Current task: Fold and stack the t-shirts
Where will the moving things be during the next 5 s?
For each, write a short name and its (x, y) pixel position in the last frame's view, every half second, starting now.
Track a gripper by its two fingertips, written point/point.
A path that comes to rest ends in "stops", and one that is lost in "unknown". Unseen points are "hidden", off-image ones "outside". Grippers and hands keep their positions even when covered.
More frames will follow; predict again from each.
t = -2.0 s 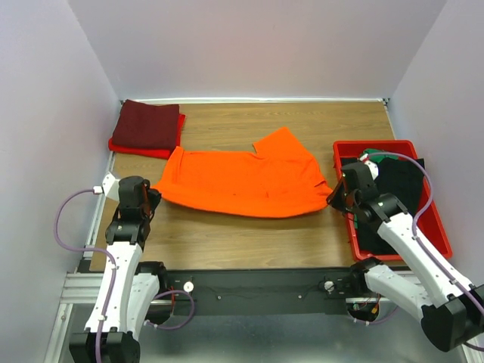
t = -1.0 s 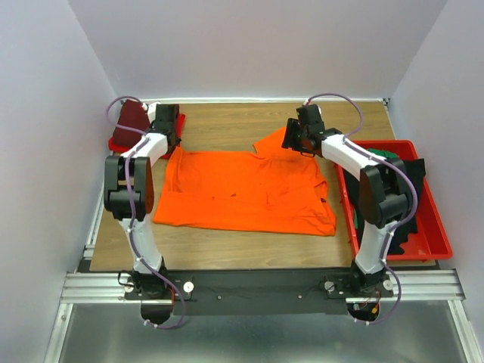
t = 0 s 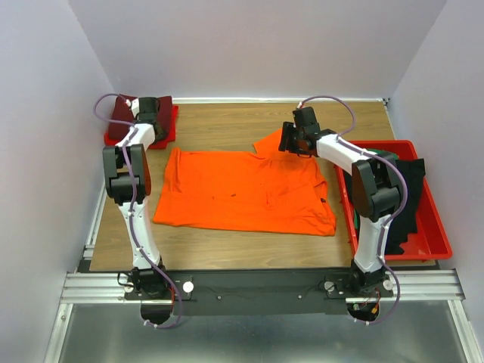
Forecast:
orange t-shirt: (247, 188) (247, 188) (247, 188) (247, 188) (247, 188) (247, 188) (247, 188) (247, 188) (247, 187) (251, 182) (250, 178)
robot's left gripper: (152, 139)/(154, 138) (154, 133)/(159, 130) (166, 148)/(169, 146) (167, 147)/(171, 145) (169, 150)/(172, 148) (171, 149)/(171, 149) (167, 148)/(167, 148) (167, 149)/(167, 149) (167, 148)/(167, 148) (164, 142)/(164, 142) (166, 137)/(166, 137)
robot's right gripper: (280, 148)/(293, 150) (280, 149)/(293, 150) (279, 148)/(293, 150) (280, 147)/(293, 149) (280, 147)/(293, 149) (281, 147)/(294, 148) (290, 144)/(303, 147) (291, 143)/(303, 144) (299, 143)/(299, 143) (310, 135)/(310, 135) (312, 129)/(312, 129)

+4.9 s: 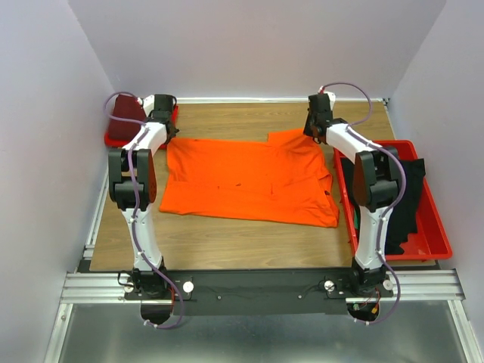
orange t-shirt: (250, 178) (251, 180) (251, 186) (251, 190) (250, 192) stops
robot's left gripper: (165, 137)/(165, 137) (170, 143)/(170, 143) (168, 154)/(168, 154) (167, 158)/(167, 158) (166, 164)/(166, 164) (162, 170)/(162, 170) (164, 174)/(168, 170) (182, 176)/(182, 176) (182, 188)/(182, 188) (182, 197)/(182, 197) (177, 183)/(178, 182)
robot's right gripper: (311, 131)/(311, 131) (318, 135)/(318, 135) (322, 158)/(322, 158) (319, 171)/(319, 171) (321, 179)/(321, 179) (322, 187)/(322, 187) (316, 185)/(326, 190) (293, 185)/(304, 188) (288, 181)/(298, 184) (287, 180)/(298, 182) (288, 172)/(299, 174)

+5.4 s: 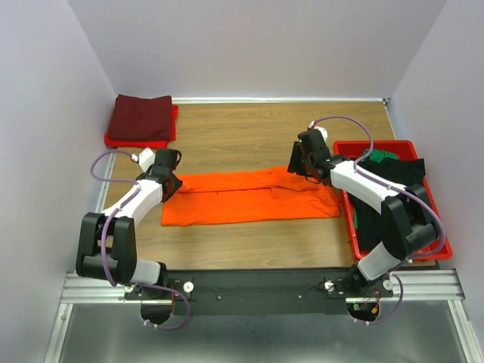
orange t-shirt: (251, 196) (251, 196) (251, 196) (251, 196) (251, 196) (252, 195) (252, 195) (253, 191) (254, 180) (254, 172) (253, 176)
robot's left gripper: (168, 190)/(173, 186) (160, 195)/(165, 189) (165, 187)/(165, 187) (166, 182)/(166, 182) (167, 179)/(167, 179) (167, 176)/(167, 176) (168, 176)/(168, 176) (169, 160)/(169, 160) (169, 154)/(169, 154) (166, 140)/(166, 140) (168, 145)/(168, 145)
robot's right gripper: (290, 167)/(302, 169) (294, 167)/(306, 169) (307, 168)/(318, 172) (307, 172)/(315, 174) (310, 168)/(310, 168) (314, 176)/(318, 178) (313, 179)/(316, 181) (308, 147)/(308, 147) (311, 123)/(311, 123) (314, 117)/(314, 117) (314, 130)/(314, 130)

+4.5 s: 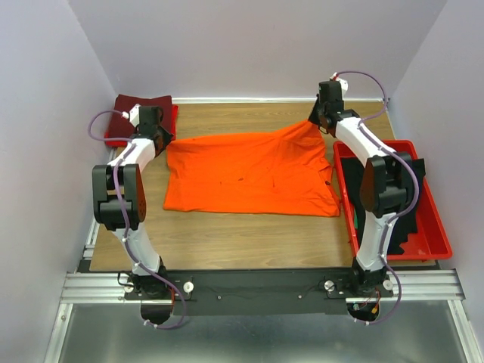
orange t-shirt: (254, 172) (253, 176) (252, 181) (252, 185) stops
robot's left gripper: (166, 140)/(166, 140) (168, 145)/(168, 145) (167, 156)/(167, 156) (166, 159)/(166, 159) (167, 167)/(167, 167) (167, 167)/(167, 167) (166, 164)/(169, 160) (211, 148)/(215, 146) (231, 161)/(235, 160) (238, 166)/(242, 166) (240, 171)/(243, 170)
robot's right gripper: (314, 117)/(314, 117) (314, 130)/(314, 130) (320, 149)/(320, 149) (321, 162)/(321, 162) (321, 172)/(321, 172) (321, 175)/(321, 175) (315, 165)/(324, 169) (314, 153)/(322, 156) (313, 154)/(322, 158) (312, 155)/(321, 158) (312, 160)/(321, 163)

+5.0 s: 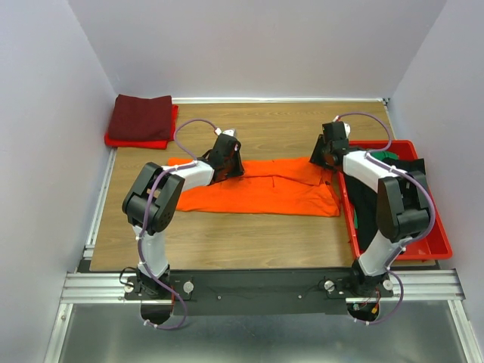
orange t-shirt: (252, 186) (252, 186) (252, 186) (252, 186) (252, 186) (252, 186) (252, 184) (245, 187) (257, 182) (268, 178) (268, 179)
robot's left gripper: (240, 171)/(243, 170) (241, 170)/(244, 170) (241, 170)/(244, 170) (242, 171)/(245, 170) (243, 171)/(246, 171) (243, 171)/(246, 171) (234, 175)/(235, 174) (229, 188)/(229, 188) (263, 192)/(265, 192) (256, 189)/(257, 189) (252, 219)/(252, 219)
robot's right gripper: (312, 160)/(321, 163) (313, 164)/(315, 165) (309, 166)/(309, 166) (305, 179)/(305, 179) (308, 195)/(308, 195) (302, 184)/(308, 186) (284, 185)/(290, 186) (273, 156)/(278, 157) (255, 134)/(265, 133) (261, 132)/(270, 131) (272, 150)/(275, 150)

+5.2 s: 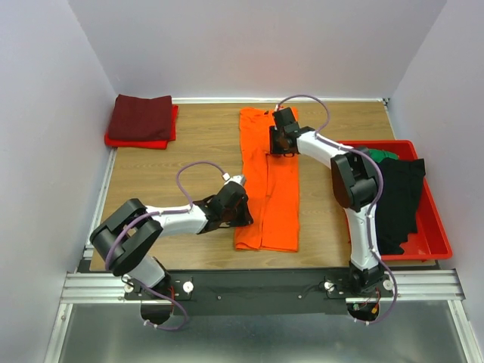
robot's left gripper: (252, 220)/(252, 220) (245, 210)/(248, 210) (233, 223)/(239, 223) (232, 232)/(239, 232) (232, 233)/(239, 233) (231, 234)/(238, 234) (232, 233)/(237, 233) (234, 233)/(240, 233) (235, 235)/(239, 235) (233, 238)/(240, 238) (238, 240)/(241, 240)
robot's right gripper: (272, 152)/(278, 151) (268, 185)/(277, 184) (249, 235)/(257, 233) (251, 244)/(260, 242) (252, 246)/(256, 246) (251, 234)/(251, 234) (255, 223)/(255, 223) (255, 223)/(255, 223) (261, 233)/(261, 233) (260, 239)/(260, 239) (260, 239)/(260, 239)

